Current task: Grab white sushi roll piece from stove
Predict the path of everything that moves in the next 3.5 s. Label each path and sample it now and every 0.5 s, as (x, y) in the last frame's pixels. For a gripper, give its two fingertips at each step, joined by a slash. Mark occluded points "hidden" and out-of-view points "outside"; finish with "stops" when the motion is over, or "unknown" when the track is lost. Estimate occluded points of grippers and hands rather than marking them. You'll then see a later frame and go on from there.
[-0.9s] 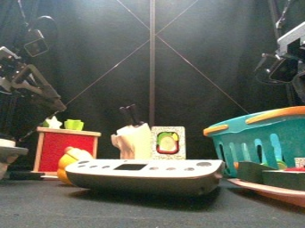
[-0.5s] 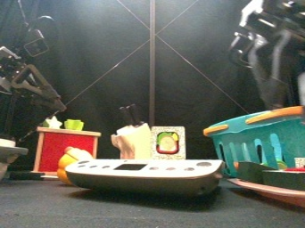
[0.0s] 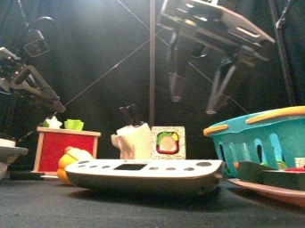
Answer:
white sushi roll piece: (168, 143) (167, 141) (166, 139) (165, 138) (163, 139) (156, 143) (151, 146) (149, 146)
right gripper: (176, 101)/(210, 113) (164, 112)/(201, 123) (152, 123)/(191, 132) (142, 132)/(183, 140) (142, 136)/(183, 144) (146, 149)/(182, 155) (150, 156)/(179, 160) (137, 144)/(176, 150)

